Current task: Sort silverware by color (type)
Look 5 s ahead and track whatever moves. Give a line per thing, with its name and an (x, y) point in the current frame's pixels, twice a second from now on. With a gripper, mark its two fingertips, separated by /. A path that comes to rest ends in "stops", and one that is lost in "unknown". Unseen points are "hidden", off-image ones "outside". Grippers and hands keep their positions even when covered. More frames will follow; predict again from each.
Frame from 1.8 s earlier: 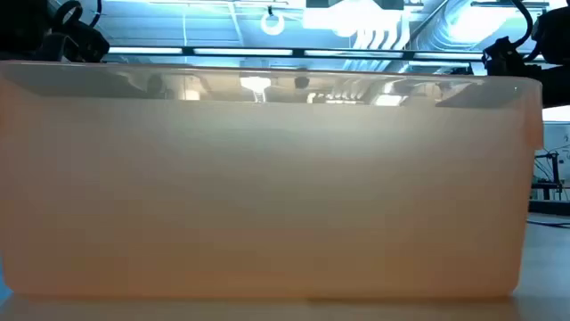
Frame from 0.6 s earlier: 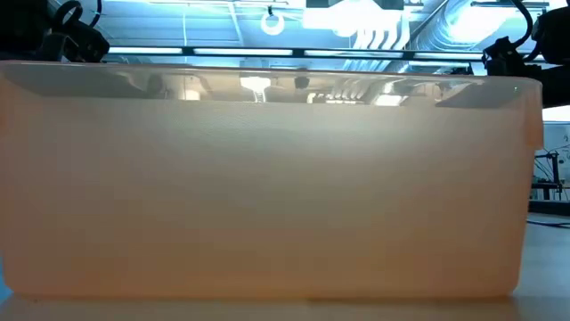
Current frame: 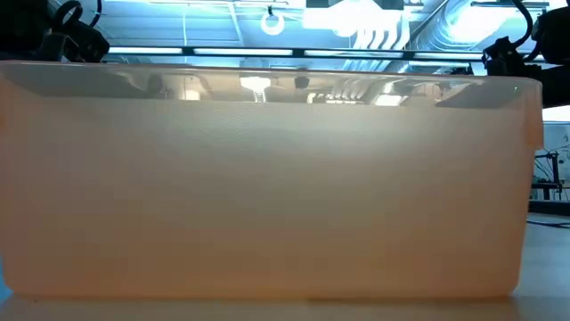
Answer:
robot's right gripper: (430, 110)/(430, 110) (430, 110)/(430, 110) (427, 94)/(427, 94) (419, 138)/(421, 139) (418, 163)/(425, 164) (418, 192)/(424, 191) (416, 200)/(422, 199) (418, 200)/(423, 200) (426, 202)/(428, 202) (428, 203)/(431, 202) (436, 209)/(437, 209)

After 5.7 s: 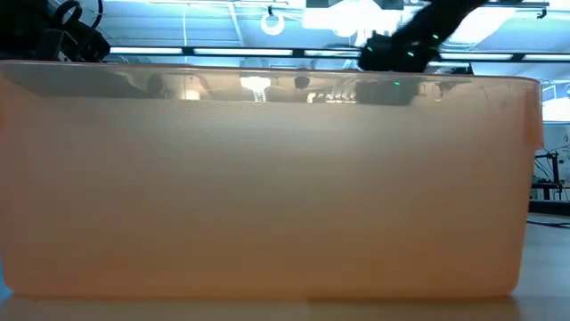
robot's left gripper: (152, 81)/(152, 81) (152, 81)/(152, 81) (152, 81)/(152, 81) (152, 81)/(152, 81) (152, 81)/(152, 81) (152, 85)/(152, 85) (175, 101)/(175, 101) (196, 137)/(196, 137) (187, 168)/(186, 170) (183, 187)/(182, 190) (187, 184)/(185, 186)
robot's right gripper: (366, 149)/(366, 149) (299, 159)/(299, 159) (299, 181)/(299, 181) (301, 187)/(303, 187) (293, 164)/(293, 164) (275, 145)/(275, 145) (328, 108)/(328, 108) (351, 110)/(351, 110) stops

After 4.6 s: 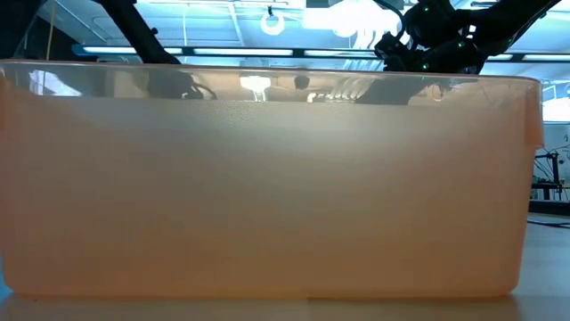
metal spoon: hidden hidden hidden hidden hidden hidden hidden (231, 51) (235, 51) (239, 51) (256, 67)
robot's left gripper: (186, 187)/(185, 190) (189, 180)/(187, 182) (194, 186)/(191, 189) (193, 187)/(192, 188) (216, 136)/(216, 136) (233, 50)/(233, 50) (232, 23)/(232, 23) (231, 11)/(231, 11) (231, 12)/(231, 12) (231, 16)/(232, 13) (230, 41)/(231, 34)
robot's right gripper: (349, 108)/(349, 108) (349, 108)/(349, 108) (349, 108)/(349, 108) (349, 108)/(349, 108) (347, 105)/(347, 105) (303, 67)/(304, 71) (248, 59)/(258, 70) (224, 49)/(232, 56) (218, 51)/(218, 52) (220, 55)/(221, 55) (249, 70)/(249, 70)

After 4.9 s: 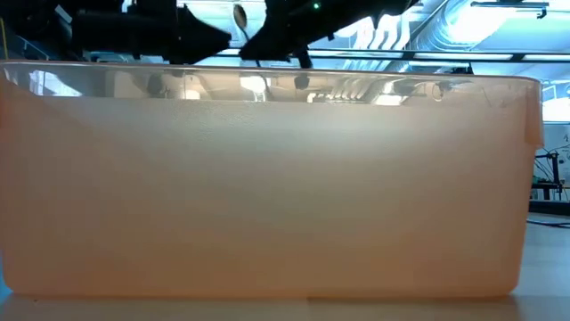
metal spoon: (254, 54) (262, 109) hidden hidden hidden hidden hidden hidden hidden hidden hidden
robot's left gripper: (230, 30)/(231, 23) (230, 46)/(231, 39) (230, 49)/(231, 43) (230, 48)/(231, 42) (230, 49)/(231, 42) (229, 53)/(230, 48) (226, 70)/(226, 69) (226, 72)/(226, 72) (223, 81)/(223, 81) (206, 94)/(206, 94) (95, 71)/(91, 68)
robot's right gripper: (243, 56)/(243, 56) (269, 140)/(269, 140) (283, 170)/(283, 170) (283, 188)/(283, 188) (275, 184)/(281, 186) (286, 159)/(286, 159) (301, 171)/(301, 171) (317, 172)/(317, 172) (333, 150)/(333, 150) (345, 190)/(345, 190) (349, 143)/(349, 143)

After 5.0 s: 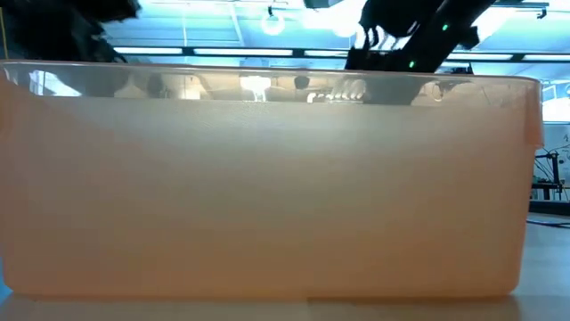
gray plastic utensil: hidden hidden hidden hidden hidden (84, 29) (212, 41) (276, 77) hidden hidden hidden
robot's left gripper: (95, 71)/(91, 68) outside outside outside outside outside outside (256, 58)/(252, 54) (264, 94)/(254, 82) (250, 15)/(248, 13) (222, 9)/(222, 9)
robot's right gripper: (349, 143)/(349, 143) (351, 124)/(351, 124) (351, 124)/(351, 124) (351, 124)/(351, 124) (351, 124)/(351, 124) (352, 125)/(352, 125) (354, 126)/(354, 126) (354, 126)/(354, 126) (355, 127)/(355, 127) (362, 125)/(362, 125) (391, 145)/(391, 145)

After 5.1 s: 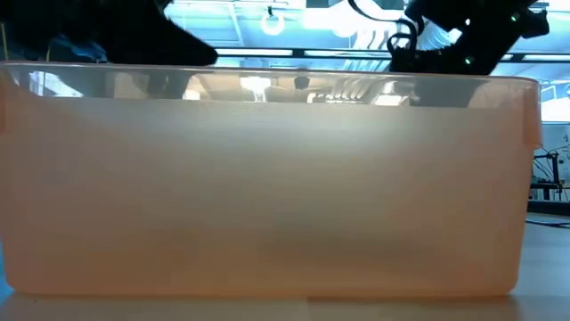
robot's left gripper: (218, 31)/(218, 30) (226, 91)/(226, 91) (231, 97)/(231, 97) (231, 97)/(231, 97) (228, 105)/(228, 105) (227, 107)/(227, 107) (228, 108)/(228, 108) (229, 109)/(229, 109) (233, 115)/(233, 115) stops
robot's right gripper: (398, 154)/(398, 154) (421, 152)/(422, 153) (554, 130)/(548, 137) outside outside outside outside outside (355, 103)/(355, 103) (307, 133)/(307, 133) (293, 141)/(293, 141)

